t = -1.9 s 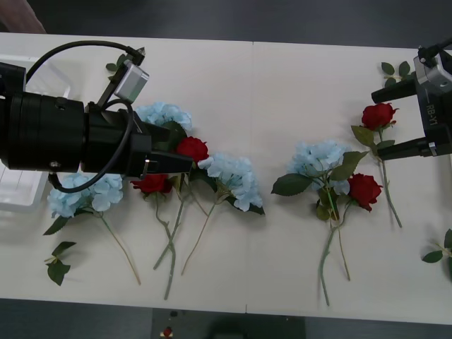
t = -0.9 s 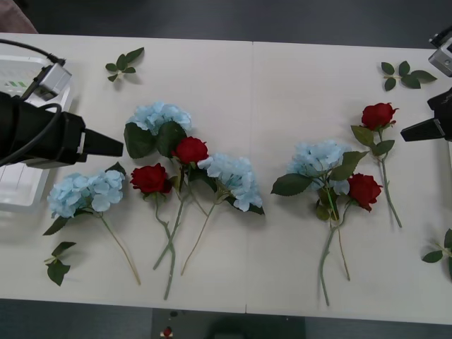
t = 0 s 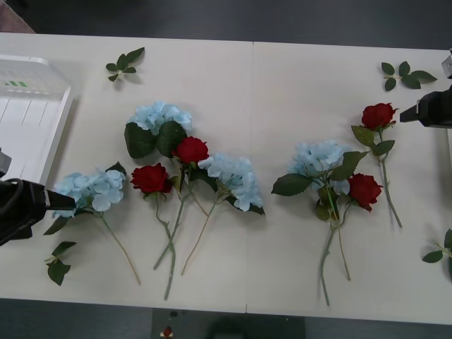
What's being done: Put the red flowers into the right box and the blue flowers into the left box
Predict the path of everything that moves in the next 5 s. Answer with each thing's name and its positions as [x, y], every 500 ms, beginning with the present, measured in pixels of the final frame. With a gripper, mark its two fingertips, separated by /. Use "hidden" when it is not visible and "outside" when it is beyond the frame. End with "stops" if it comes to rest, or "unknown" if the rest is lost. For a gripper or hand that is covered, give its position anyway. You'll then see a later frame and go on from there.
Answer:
blue hydrangea: [90, 205] [90, 205] [90, 205] [91, 205] [92, 205] [93, 205] [96, 204] [83, 174] hidden hidden [12, 112]
red rose: [378, 145] [378, 145] [374, 145] [372, 147] [371, 148] [378, 148] [410, 123] hidden hidden hidden hidden
robot's left gripper: [70, 205]/[32, 230] [99, 217]/[62, 240] [109, 215]/[73, 237] [122, 213]/[88, 233] [125, 215]/[89, 231] [123, 216]/[91, 231] [105, 223]/[103, 223] [94, 206]/[94, 207] [5, 97]/[5, 97] outside outside
robot's right gripper: [405, 117]/[444, 120] [387, 131]/[425, 132] [373, 134]/[410, 133] [377, 145]/[413, 146] [366, 147]/[396, 147] [382, 147]/[382, 147] [405, 124]/[405, 124] outside outside outside outside

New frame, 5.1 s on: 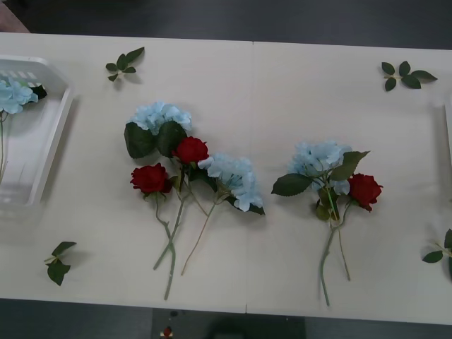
robot's left gripper: outside [14, 84]/outside [74, 129]/[35, 139] [125, 193]/[88, 199] [143, 204]/[106, 206] [155, 203]/[119, 203] [156, 203]/[120, 203] [142, 184]/[105, 192] [154, 156]/[118, 165] [165, 144]/[132, 156] [172, 127]/[141, 142]
robot's right gripper: outside outside [405, 141]/[437, 148] [369, 181]/[400, 190] [336, 204]/[366, 202] [317, 213]/[345, 208] [330, 214]/[358, 211] [351, 215]/[379, 216] [343, 221]/[372, 223] [330, 225]/[359, 224] [338, 223]/[342, 223]

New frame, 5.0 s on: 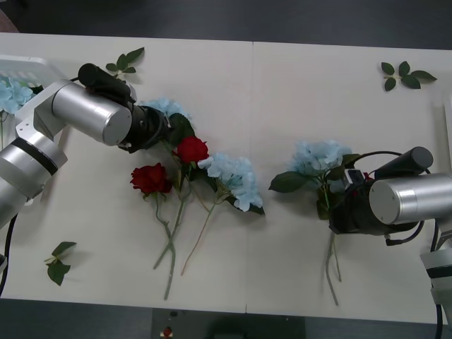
blue hydrangea: [163, 133] [162, 135] [162, 137] [156, 120] [125, 73] [46, 42] [18, 47] [11, 46] [4, 45] [4, 64] [7, 88]
red rose: [184, 180] [181, 181] [179, 183] [177, 181] [154, 168] [83, 154] [68, 163] stops
red rose: [343, 215] [342, 214] [341, 213] [340, 212] [340, 212] [340, 212] [340, 211] [345, 204] [360, 172] hidden hidden
blue hydrangea: [319, 178] [314, 178] [310, 179] [307, 179] [307, 179] [307, 179] [307, 179] [307, 178] [308, 174] [312, 167] [316, 160]
robot's left gripper: [172, 127]/[141, 142] [177, 140]/[145, 151] [164, 144]/[157, 147] [160, 144]/[160, 144] [134, 85]/[133, 85] [14, 40]/[14, 40] outside outside outside outside outside
robot's right gripper: [338, 223]/[342, 223] [348, 207]/[348, 207] [360, 199]/[372, 199] [349, 202]/[386, 202] [336, 212]/[370, 212] [332, 217]/[366, 215] [329, 217]/[362, 216] [342, 216]/[343, 216] [354, 186]/[354, 186] [441, 136]/[442, 136] outside

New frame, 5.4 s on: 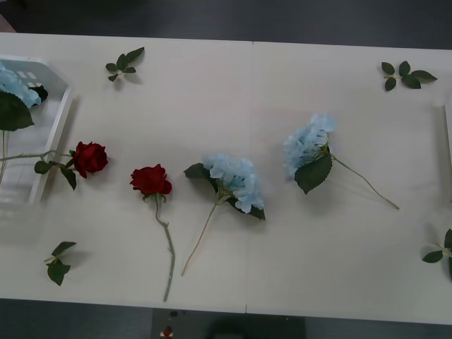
red rose: [69, 161] [69, 161] [69, 161] [69, 161] [69, 161] [69, 161] [69, 161] [69, 161] [69, 163] [73, 162] [101, 143]
blue hydrangea: [320, 154] [321, 150] [321, 149] [321, 149] [321, 149] [321, 149] [321, 148] [322, 146] [331, 129] [347, 101] [343, 106]
robot's left gripper: outside [4, 88]/outside [52, 66]/[14, 63] [78, 103]/[49, 77] [58, 121]/[48, 83] [32, 143]/[26, 106] [60, 169]/[58, 136] [73, 181]/[71, 150] [81, 182]/[78, 155] [81, 163]/[81, 162] [95, 137]/[95, 136]
robot's right gripper: outside outside outside [420, 158]/outside [368, 169]/[396, 147] [346, 172]/[369, 149] [335, 182]/[356, 162] [343, 169]/[343, 168] [346, 160]/[346, 160] [360, 133]/[360, 133] [361, 135]/[369, 131]

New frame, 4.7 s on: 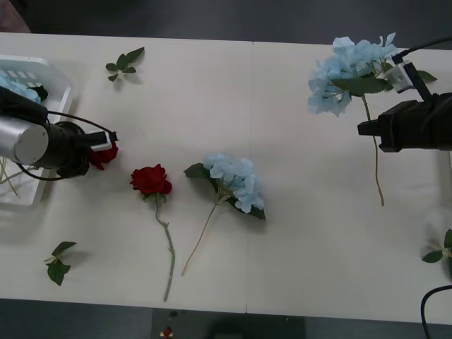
red rose: [76, 160] [118, 132] [171, 100] [243, 64] [294, 46] [309, 46] [308, 46] [307, 45] [307, 44] hidden hidden
blue hydrangea: [354, 90] [335, 116] [324, 132] stops
robot's left gripper: [88, 156]/[88, 155] [117, 122]/[116, 121] [176, 97]/[175, 97] [250, 50]/[249, 50] [306, 16]/[305, 17] [307, 14]/[306, 15] [306, 13]/[305, 13] outside/[288, 16] outside/[285, 21] [261, 30]/[217, 48] [154, 108]/[113, 111]
robot's right gripper: [360, 128]/[360, 128] [361, 139]/[378, 129] [350, 130]/[371, 117] [353, 121]/[359, 113] [337, 112]/[337, 108] [316, 112]/[318, 112] [317, 112]/[317, 112] [317, 111]/[317, 111] [333, 105]/[333, 105] [417, 101]/[417, 101] outside

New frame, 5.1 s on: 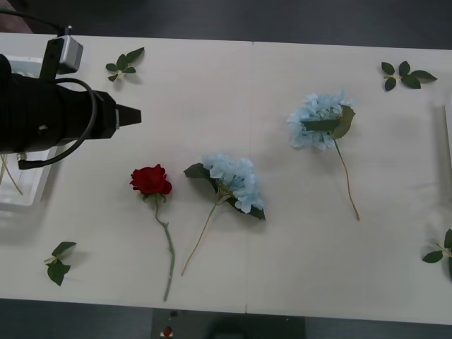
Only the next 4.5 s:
robot's left gripper: [132, 118]/[90, 120] [106, 196]/[65, 201] [138, 227]/[98, 226] [154, 210]/[117, 211] [169, 204]/[133, 203] [173, 206]/[137, 205] [172, 213]/[136, 210] [166, 210]/[136, 207] [163, 208]/[153, 206] [159, 207]/[159, 207]
robot's right gripper: outside outside outside outside outside [387, 142]/[422, 137] [335, 151]/[367, 144] [322, 164]/[354, 156] [330, 162]/[348, 158] [338, 160]/[338, 160]

